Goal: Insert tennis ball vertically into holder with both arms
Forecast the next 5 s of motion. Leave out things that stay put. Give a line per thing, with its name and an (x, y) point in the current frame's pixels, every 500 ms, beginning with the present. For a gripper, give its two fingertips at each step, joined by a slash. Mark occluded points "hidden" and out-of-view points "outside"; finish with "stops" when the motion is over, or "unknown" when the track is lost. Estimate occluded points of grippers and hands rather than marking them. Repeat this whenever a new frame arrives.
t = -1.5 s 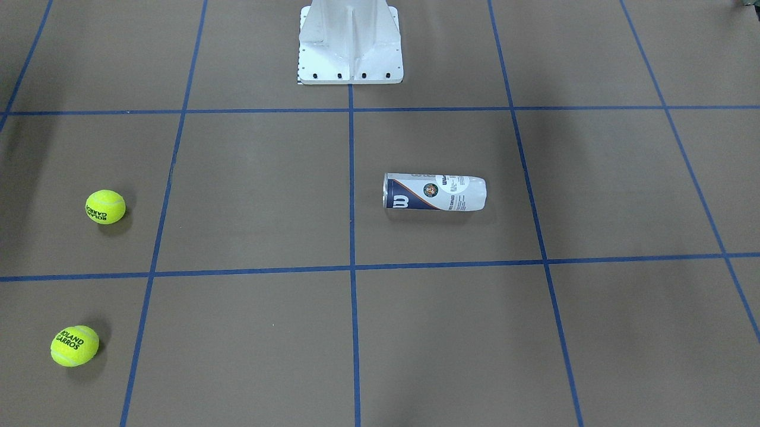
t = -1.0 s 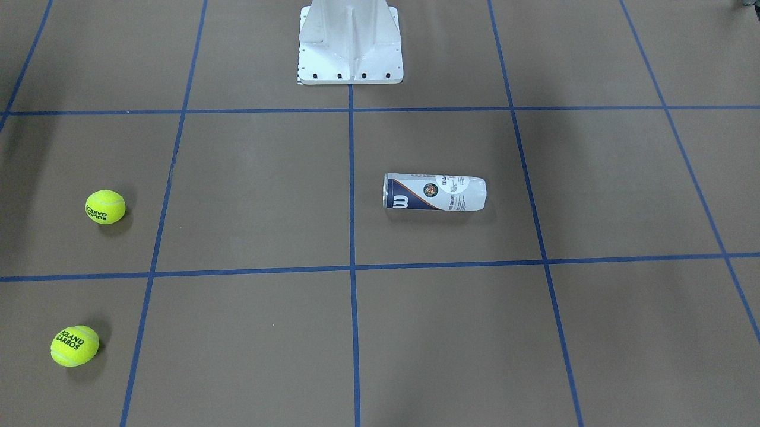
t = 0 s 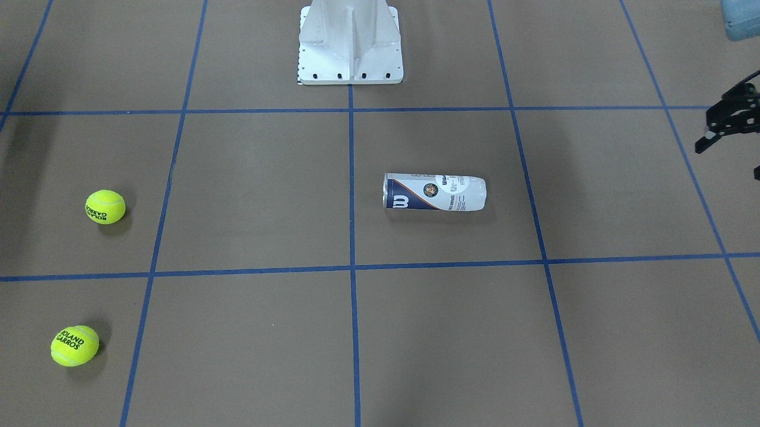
robot's left gripper: (754, 174)/(699, 150) (526, 176)/(491, 135) (400, 165)/(383, 123) (384, 188)/(376, 150) (382, 188)/(376, 151) (386, 196)/(382, 160) (386, 196)/(383, 161) (387, 198)/(384, 164) (390, 203)/(387, 169) (387, 211)/(384, 177) (387, 212)/(384, 184)

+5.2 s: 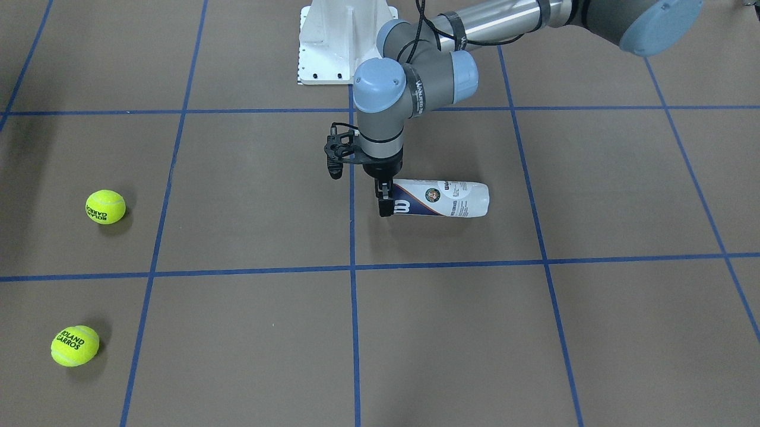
clear tennis ball can: (437, 198) (393, 192) (349, 185) (305, 179) (326, 188) (348, 197) (370, 206) (370, 206) (369, 205) (369, 201) (370, 199)
robot's left gripper: (386, 213)/(384, 185) (359, 190)/(352, 163) (309, 176)/(289, 146) (298, 187)/(268, 152) (358, 194)/(331, 159) (378, 202)/(351, 168) (379, 208)/(352, 175) (376, 211)/(349, 179) (381, 212)/(348, 173) (372, 196)/(338, 154) (377, 189)/(336, 144)

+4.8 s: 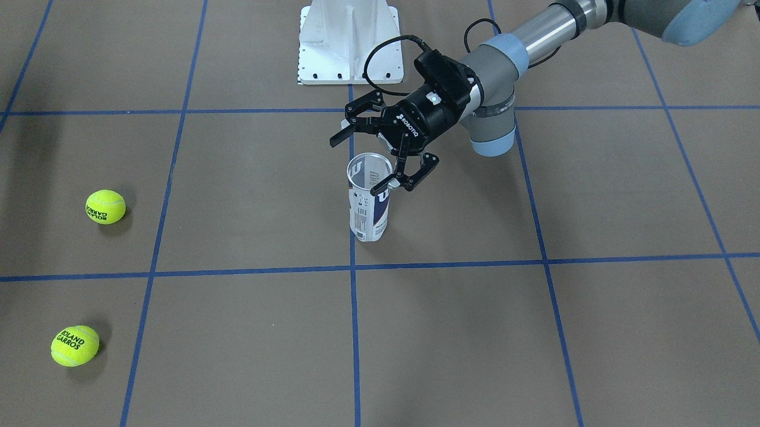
robot's left gripper: (371, 189)/(334, 145) (400, 199)/(354, 155) (473, 226)/(421, 185) (506, 235)/(453, 194) (508, 236)/(456, 196) (509, 238)/(457, 198) (509, 239)/(457, 200) (512, 240)/(460, 201) (515, 239)/(468, 201) (499, 232)/(462, 196) (441, 211)/(411, 183)
robot's right gripper: outside outside (46, 187)/outside (112, 181)/(63, 183) (114, 195)/(66, 200) (121, 194)/(75, 200) (123, 199)/(78, 205) (120, 202)/(89, 207) (116, 199)/(84, 205) (113, 200)/(81, 207) (128, 202)/(95, 209)

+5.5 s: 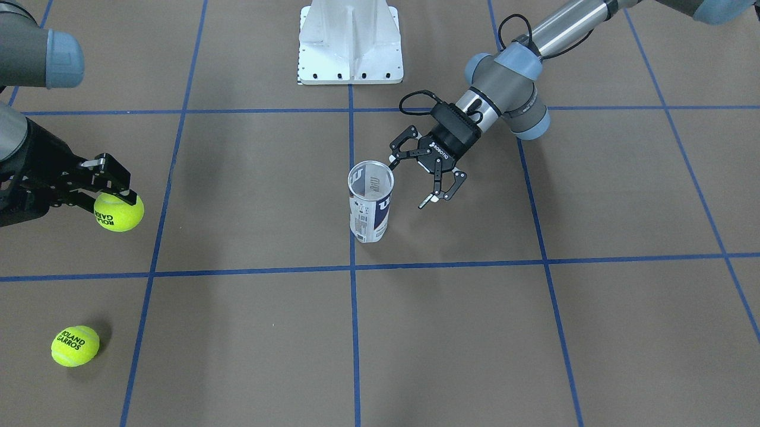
clear tennis ball can: (370, 202) (370, 202) (370, 202) (367, 202) (365, 202) (363, 202) (360, 203) (356, 205) (354, 207) stops
yellow tennis ball: (119, 210) (125, 209) (134, 206) (148, 200) (162, 193) (175, 189) (204, 180) (237, 169) (272, 168) (311, 186) (345, 202)
robot's left gripper: (412, 207)/(381, 176) (402, 210)/(371, 180) (389, 212)/(360, 182) (391, 215)/(361, 186) (386, 218)/(357, 189) (377, 223)/(348, 194) (378, 225)/(348, 195) (368, 231)/(337, 202) (367, 236)/(337, 208) (364, 238)/(339, 215) (361, 238)/(335, 214)
robot's right gripper: (137, 202)/(104, 210) (144, 201)/(110, 210) (153, 198)/(119, 208) (159, 191)/(126, 201) (176, 185)/(142, 195) (191, 181)/(158, 191) (227, 169)/(193, 179) (254, 160)/(220, 170) (288, 151)/(253, 162) (334, 174)/(297, 183) (365, 197)/(329, 206)

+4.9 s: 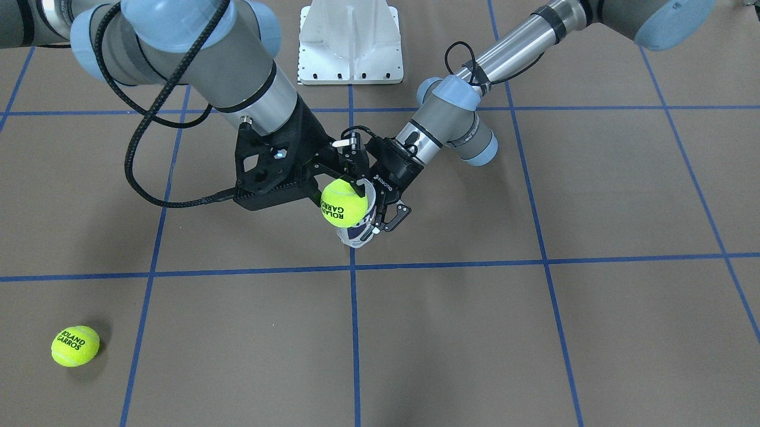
yellow tennis ball: (344, 203) (346, 199) (348, 195) (349, 191) (351, 206) (353, 222) stops
robot's right gripper: (362, 196)/(325, 205) (374, 194)/(338, 202) (372, 190)/(336, 199) (367, 185)/(332, 194) (377, 177)/(326, 188) (377, 176)/(325, 187) (284, 216)/(230, 226) (171, 253)/(116, 267) (111, 275)/(55, 292) (67, 300)/(9, 320) (67, 330)/(8, 352)

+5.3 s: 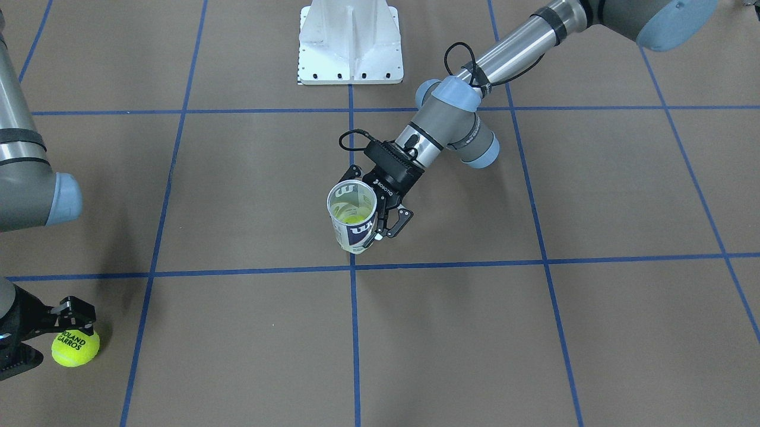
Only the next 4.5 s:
yellow tennis ball: (75, 345) (74, 346) (75, 347) (90, 338) (149, 301) (227, 253) (305, 205) (338, 188) (351, 184) (361, 180)
robot's right gripper: (90, 332)/(34, 353) (101, 334)/(47, 355) (97, 342)/(54, 359) (102, 340)/(62, 355) (154, 314)/(115, 322) (243, 269)/(206, 275) (342, 205)/(303, 213) (373, 176)/(333, 185) (385, 182)/(348, 190) (382, 184)/(344, 190)

